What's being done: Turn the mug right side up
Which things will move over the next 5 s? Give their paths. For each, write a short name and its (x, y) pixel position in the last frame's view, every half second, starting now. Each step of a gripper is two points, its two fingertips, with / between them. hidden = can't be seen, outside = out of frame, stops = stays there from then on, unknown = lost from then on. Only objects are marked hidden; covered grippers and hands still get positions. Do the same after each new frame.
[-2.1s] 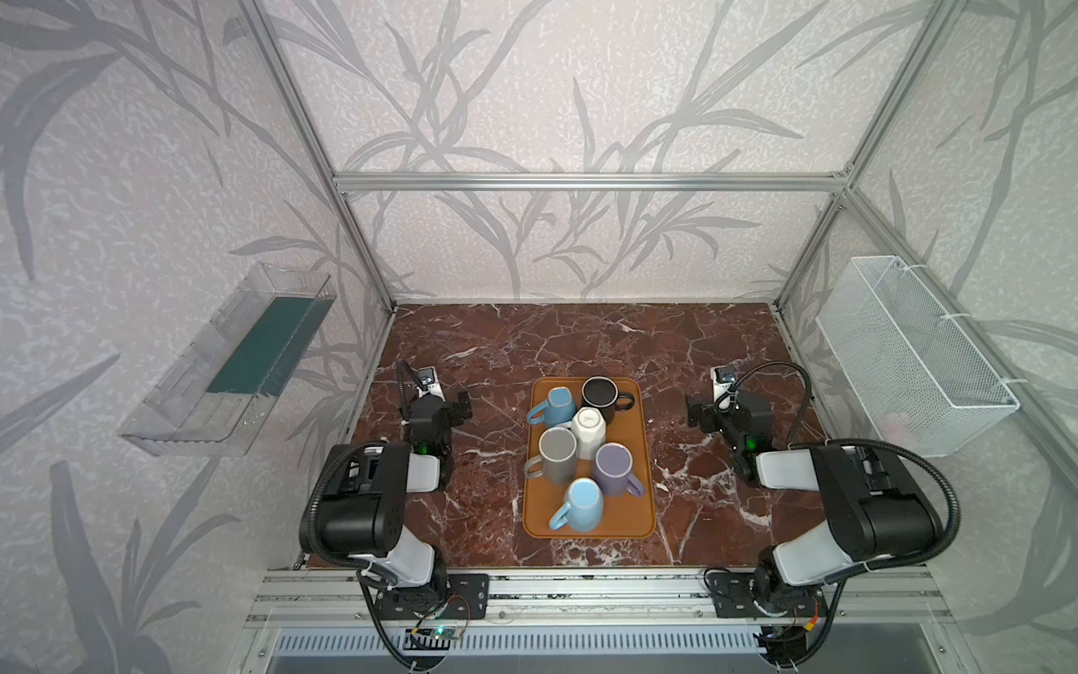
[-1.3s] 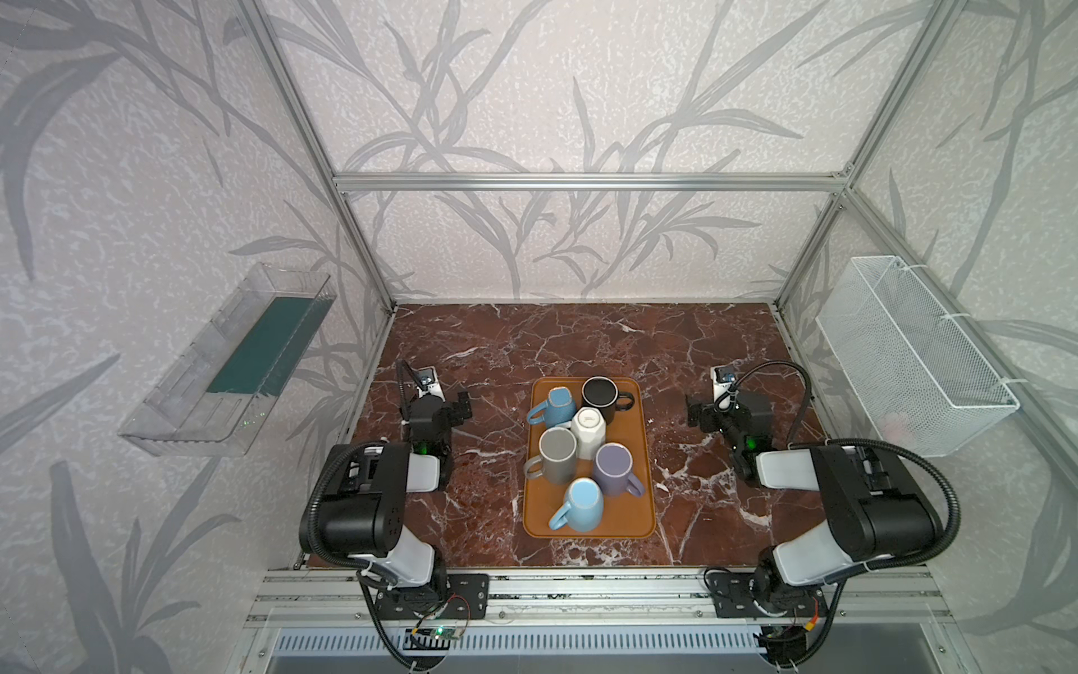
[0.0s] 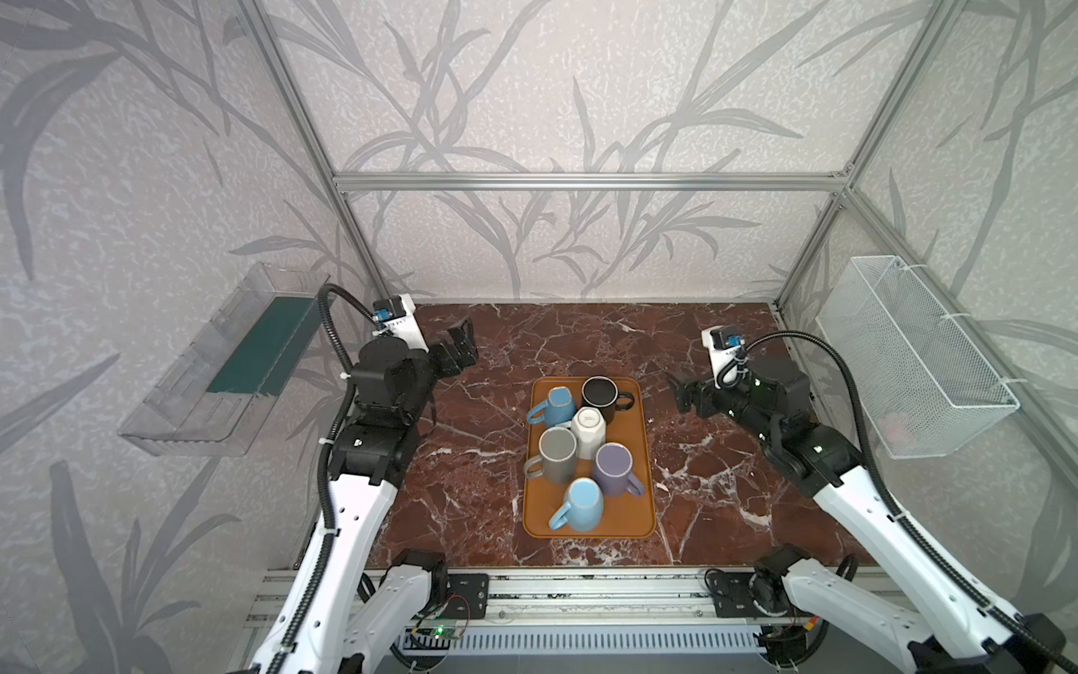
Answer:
purple mug: (617, 468) (617, 468) (617, 468) (615, 468) (613, 468) (613, 468) (613, 468) (614, 467) (620, 456) (621, 423) (603, 374)
robot's left gripper: (422, 332)/(467, 320) (436, 352)/(481, 345) (442, 357)/(486, 350) (441, 354)/(486, 347) (441, 353)/(485, 346) (439, 354)/(484, 347) (438, 355)/(483, 348) (436, 356)/(482, 349) (436, 356)/(481, 348) (442, 355)/(486, 347) (473, 356)/(511, 350)
robot's right gripper: (666, 374)/(707, 359) (639, 461)/(665, 441) (630, 490)/(652, 471) (630, 491)/(645, 477) (628, 492)/(639, 481) (629, 491)/(637, 482) (628, 490)/(636, 482) (630, 488)/(635, 483) (634, 475)/(640, 470) (643, 461)/(648, 457) (617, 411)/(622, 409)

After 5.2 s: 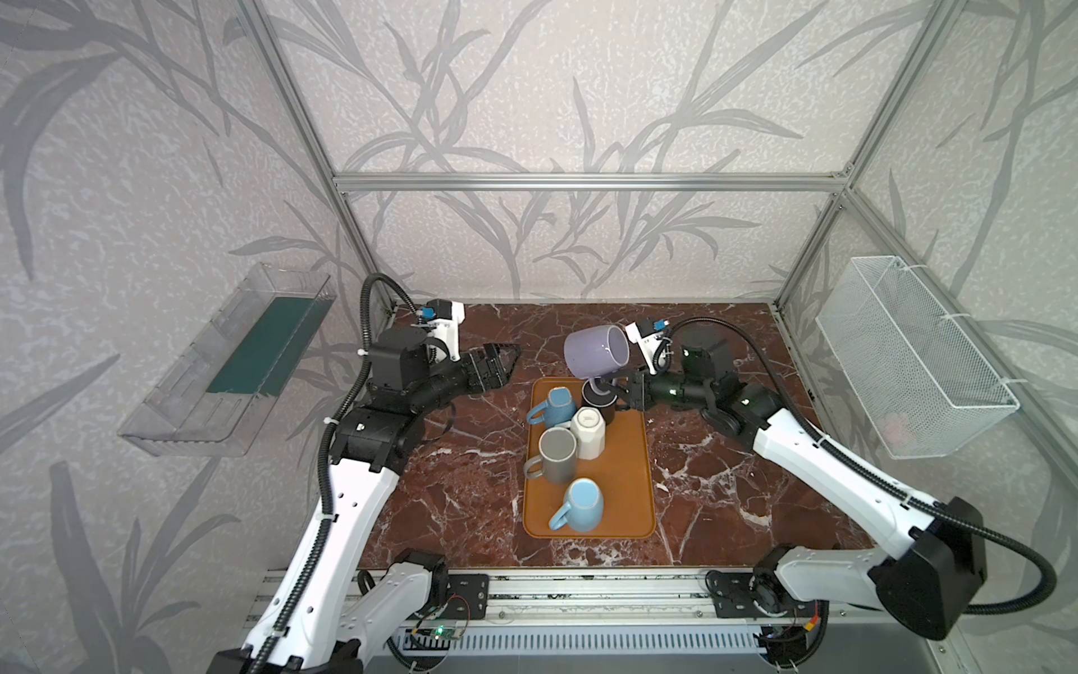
purple mug: (596, 354) (569, 303) (561, 293) (554, 295) (548, 300) (544, 304) (542, 305) (539, 308) (538, 311) (537, 315) (535, 320)
robot's left gripper: (486, 354)/(520, 348) (513, 350)/(535, 346) (529, 341)/(541, 338) (538, 337)/(546, 336) (541, 337)/(547, 337) (543, 338)/(546, 339) (542, 339)/(544, 340) (540, 341)/(542, 342) (537, 344)/(539, 344) stops
robot's right gripper: (601, 381)/(606, 379) (574, 330)/(576, 328) (564, 321)/(565, 320) (557, 326)/(557, 324) (549, 335)/(548, 334) (547, 336)/(546, 334) (546, 336)/(545, 335) (545, 339)/(544, 336) (543, 343)/(542, 337) (541, 343)/(543, 338) (544, 348)/(547, 344)

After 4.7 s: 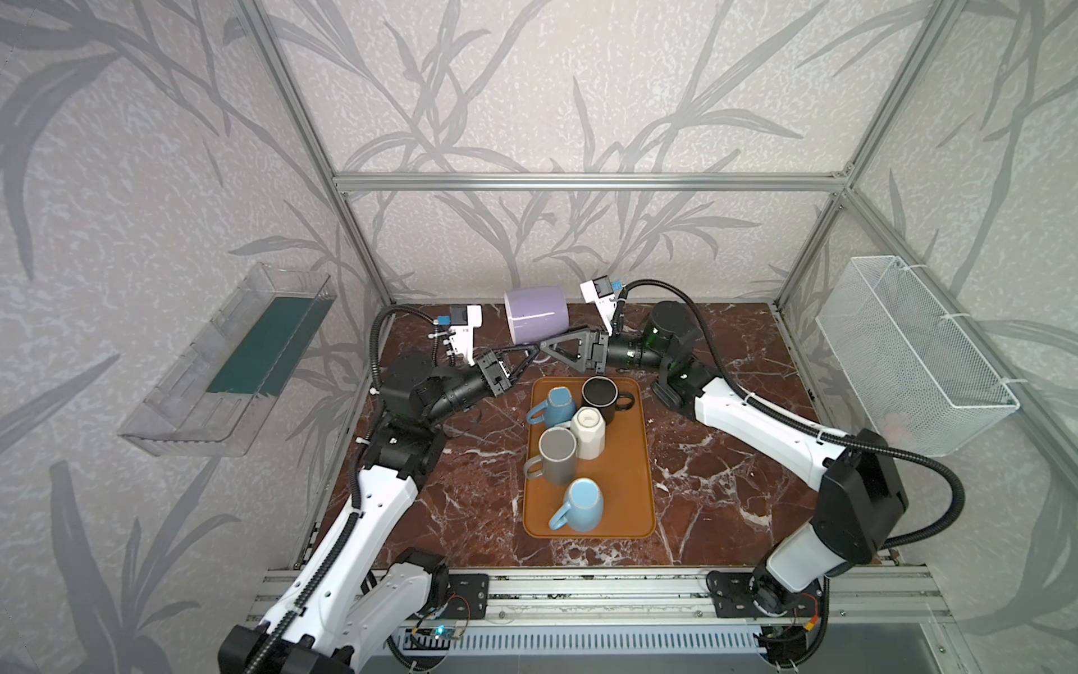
purple mug: (537, 317) (534, 322) (531, 332) (525, 348) (516, 359) (503, 360) (498, 357) (494, 353) stops
robot's left gripper: (535, 348)/(537, 348) (533, 351)/(535, 351) (530, 361)/(533, 360) (524, 372)/(527, 371) (510, 389)/(514, 388) (495, 383)/(500, 382) (492, 373)/(497, 372) (483, 368)/(488, 368) (485, 365)/(490, 366) (491, 362)/(495, 362) (494, 360)/(499, 361)
robot's right gripper: (542, 343)/(544, 339) (545, 347)/(549, 344) (552, 355)/(557, 354) (576, 356)/(581, 355) (604, 372)/(609, 371) (621, 383)/(627, 382) (629, 392)/(638, 390) stops

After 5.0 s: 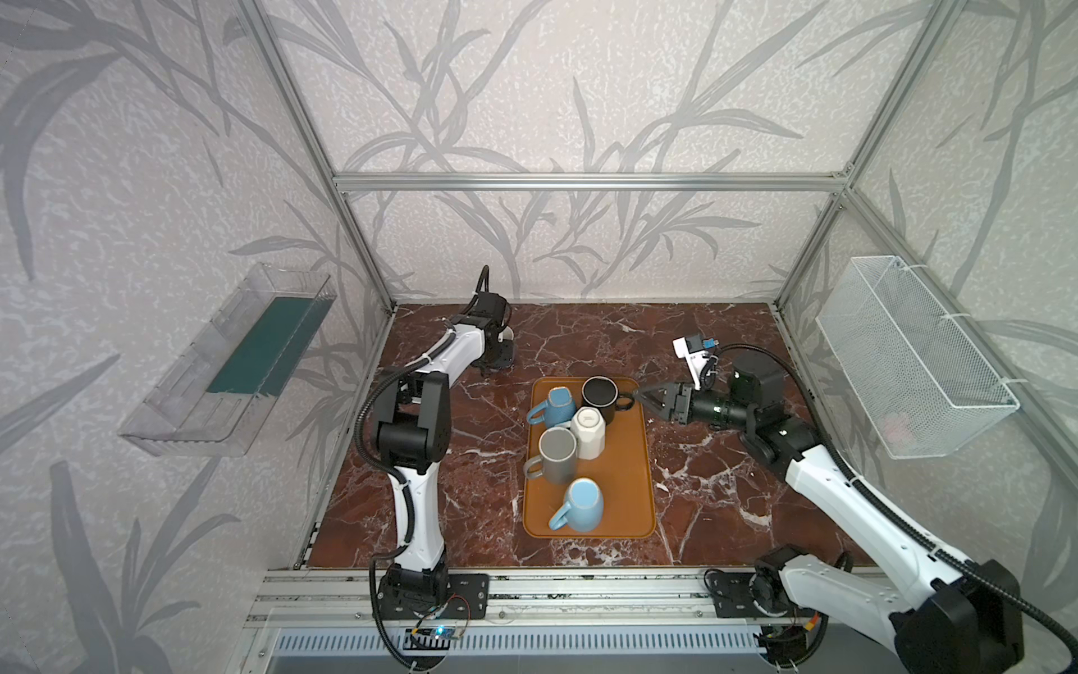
robot's left gripper: (494, 360)/(499, 361) (491, 360)/(504, 361) (482, 341)/(497, 341) (484, 355)/(499, 354) (481, 371)/(497, 369) (479, 374)/(495, 373) stops
robot's right gripper: (634, 392)/(644, 391) (634, 398)/(645, 396) (640, 410)/(655, 405) (630, 427)/(648, 419) (623, 404)/(640, 393) (618, 409)/(629, 396) (614, 403)/(624, 391) (615, 401)/(621, 393) stops

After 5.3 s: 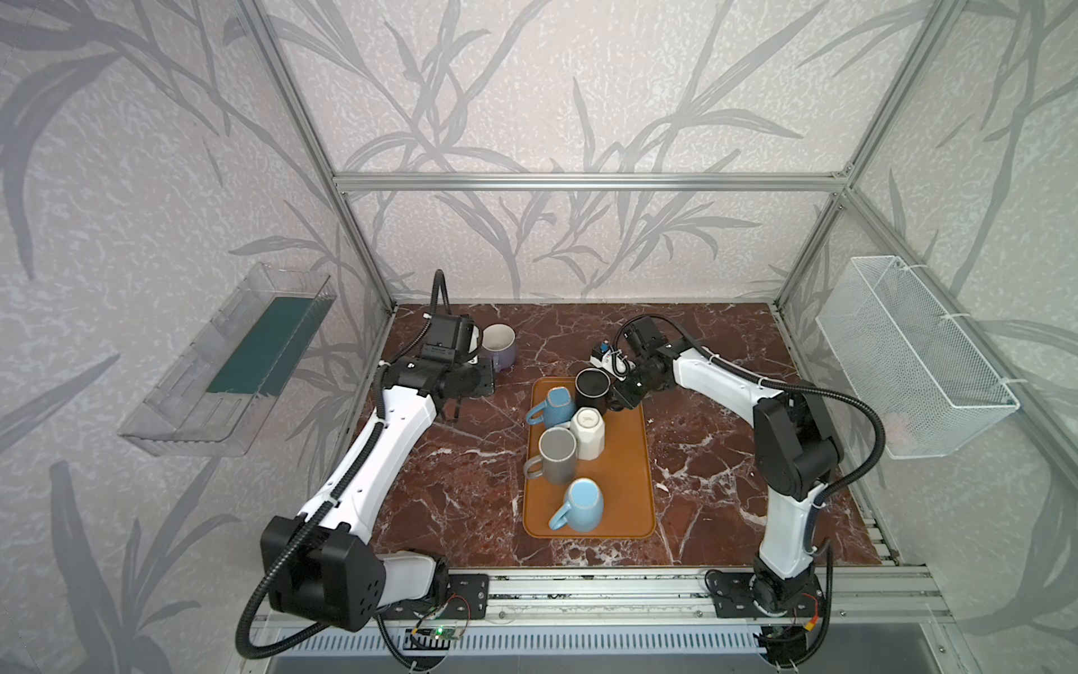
black mug: (595, 391) (602, 388) (610, 386) (615, 378) (617, 364) (616, 345) (611, 324) (604, 310) (593, 307) stops
robot's left gripper: (476, 378)/(492, 377) (478, 378)/(492, 377) (484, 376)/(497, 374) (497, 377)/(510, 375) (517, 372)/(529, 370) (543, 370)/(554, 367) (567, 362)/(577, 358) (585, 352)/(592, 347) (592, 345)/(598, 340) stops
robot's right gripper: (608, 402)/(615, 394) (609, 400)/(613, 396) (624, 403)/(629, 400) (627, 401)/(632, 400) (633, 380)/(637, 380) (628, 362)/(631, 363) (626, 337)/(628, 339) (622, 328)/(623, 329) (612, 327)/(612, 328) stops

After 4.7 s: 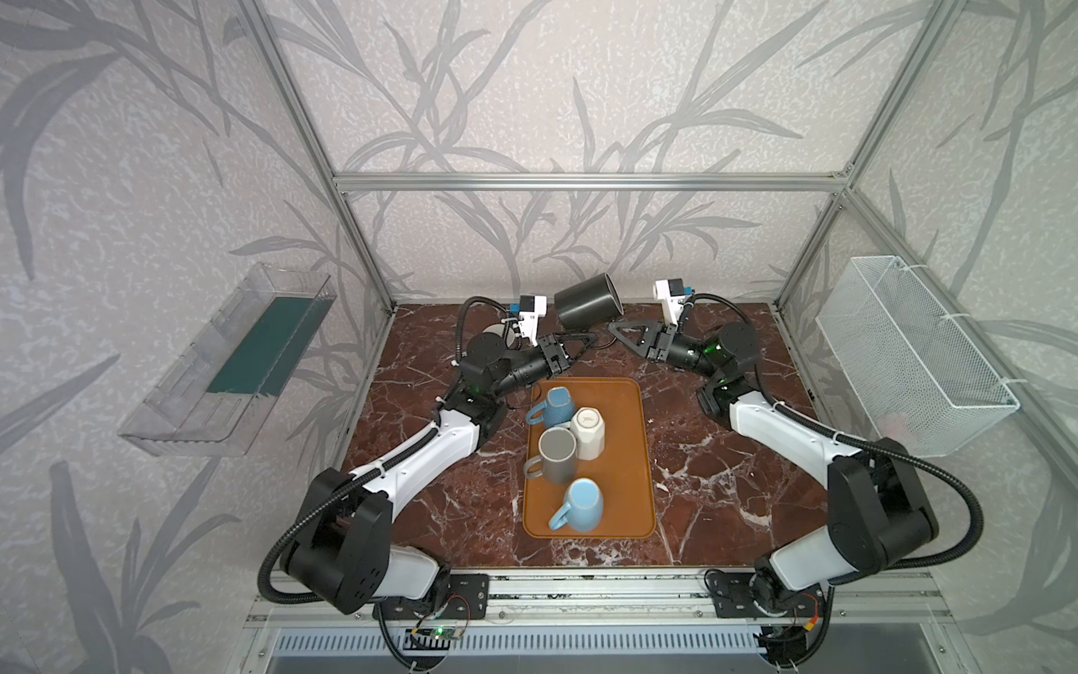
robot's left gripper: (594, 340)/(597, 338) (593, 339)/(595, 337) (593, 340)/(594, 338) (591, 348)/(593, 346) (588, 355)/(590, 354) (588, 354)/(590, 353) (586, 352)/(590, 349) (587, 351)/(590, 349) (587, 350)/(589, 349) (586, 352)/(588, 351) (578, 360)/(581, 359)
robot's right gripper: (609, 326)/(608, 326) (607, 326)/(606, 327) (603, 328)/(600, 330) (600, 337)/(599, 340) (602, 343)/(602, 344) (600, 344)/(600, 345) (599, 340)/(598, 341) (599, 339)/(598, 341) (598, 340)/(598, 341) (596, 346)/(596, 349) (609, 356)/(611, 360)

